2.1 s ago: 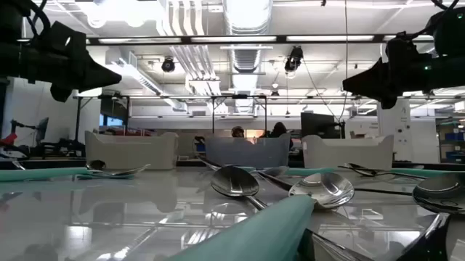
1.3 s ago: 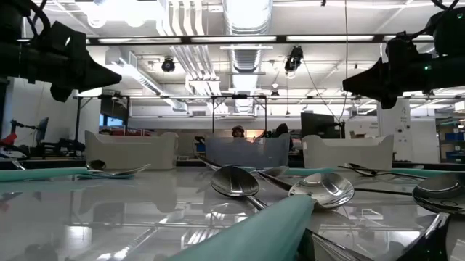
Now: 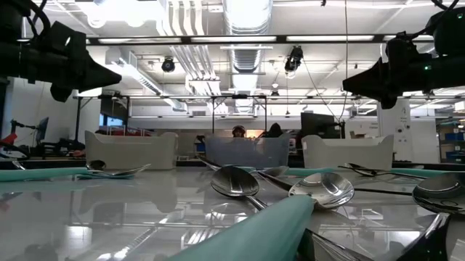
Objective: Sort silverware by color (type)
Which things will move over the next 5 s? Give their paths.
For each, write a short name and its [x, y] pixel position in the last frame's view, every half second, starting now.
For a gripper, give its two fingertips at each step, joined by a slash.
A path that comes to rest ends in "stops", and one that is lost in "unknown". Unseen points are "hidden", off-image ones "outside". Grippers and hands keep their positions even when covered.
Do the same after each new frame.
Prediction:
robot's right gripper: [342, 90]/[343, 94] [342, 90]/[343, 93] [342, 90]/[342, 93] [342, 89]/[343, 92] [343, 95]/[344, 99] [364, 125]/[367, 129] [370, 141]/[370, 145] [332, 137]/[329, 139] [303, 152]/[299, 152] [251, 158]/[248, 156] [248, 161]/[246, 159]

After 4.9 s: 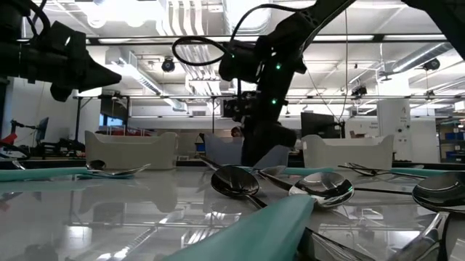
silver fork: [241, 170] [241, 170] [241, 170] [242, 169] [262, 127] [323, 114] [347, 125] hidden hidden hidden hidden
teal-handled utensil: [276, 172] [276, 172] [276, 172] [276, 172] [276, 172] [276, 172] [276, 172] [276, 172] [276, 172] [276, 172] [266, 171]
robot's right gripper: [249, 166]/[246, 163] [249, 165]/[247, 163] [249, 171]/[247, 168] [248, 170]/[248, 169] [272, 129]/[271, 129] [333, 105]/[333, 105] [351, 127]/[351, 127] [349, 130]/[350, 128] [308, 112]/[308, 115] [301, 149]/[299, 150] [289, 170]/[287, 169]

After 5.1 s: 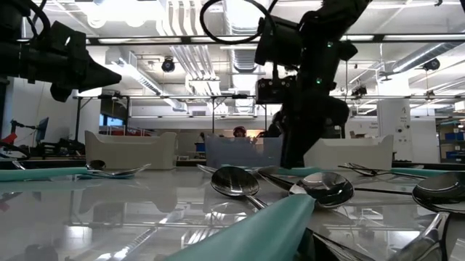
teal-handled utensil: [264, 171] [261, 171] [261, 171] [259, 171] [262, 171] [261, 166] [258, 151] [255, 146] [253, 161] stops
robot's right gripper: [287, 166]/[285, 166] [286, 162]/[284, 161] [287, 171]/[285, 170] [288, 173]/[285, 171] [290, 174]/[288, 173] [280, 156]/[279, 156] [258, 117]/[258, 116] [269, 137]/[271, 135] [305, 131]/[307, 130] [381, 140]/[375, 139] [395, 161]/[388, 158]

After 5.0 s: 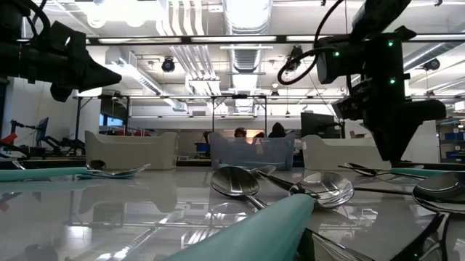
silver fork: [379, 170] [379, 170] [380, 170] [375, 160] [359, 138] [346, 122] [354, 130] hidden hidden hidden hidden
robot's right gripper: [394, 161]/[386, 159] [386, 168]/[378, 165] [396, 176]/[387, 172] [391, 174]/[391, 173] [356, 131]/[356, 131] [353, 128]/[353, 127] [358, 132]/[358, 131] [353, 128]/[356, 129] [383, 130]/[385, 130] [408, 161]/[409, 160] [418, 181]/[419, 180]

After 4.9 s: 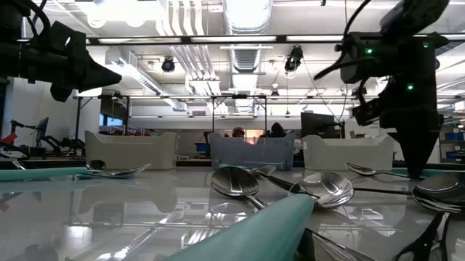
teal-handled spoon: [408, 173] [392, 165] [336, 126] [269, 99] [245, 123] [243, 137] [248, 155] [251, 162] stops
robot's left gripper: [118, 79]/[119, 77] [118, 79]/[119, 77] [118, 79]/[119, 77] [118, 79]/[119, 78] [118, 79]/[119, 77] [118, 79]/[119, 78] [118, 78]/[119, 77] [107, 86]/[109, 85] [121, 53]/[121, 50] [124, 98]/[124, 95] [97, 113]/[96, 110]
robot's right gripper: [417, 180]/[418, 178] [411, 177]/[411, 176] [337, 130]/[338, 129] [267, 90]/[269, 90] [245, 134]/[246, 132] [243, 128]/[246, 125] [251, 105]/[254, 103] [256, 59]/[259, 62] [274, 57]/[276, 61] [305, 67]/[307, 69] [314, 76]/[314, 77]

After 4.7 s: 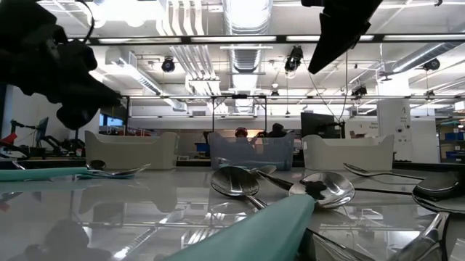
silver spoon: [94, 168] [94, 168] [94, 168] [94, 168] [94, 168] [94, 168] [94, 168] [97, 169] [86, 166] [69, 162] [94, 124]
teal-handled fork: [76, 174] [76, 174] [76, 174] [76, 174] [76, 174] [76, 174] [76, 174] [75, 174] [66, 174] [59, 174] [58, 174]
robot's left gripper: [116, 102]/[115, 99] [93, 128]/[92, 127] [107, 141]/[109, 139] [89, 151]/[92, 151] [93, 159]/[97, 159] [91, 159]/[93, 159] [85, 167]/[97, 168] [87, 184]/[89, 184] [75, 167]/[76, 167] [65, 165]/[65, 165] [94, 117]/[94, 117]
robot's right gripper: [311, 71]/[312, 73] [316, 79]/[316, 80] [323, 90]/[323, 90] [313, 87]/[314, 85] [314, 96]/[315, 93] [303, 104]/[305, 101] [298, 111]/[299, 108] [295, 118]/[296, 116] stops

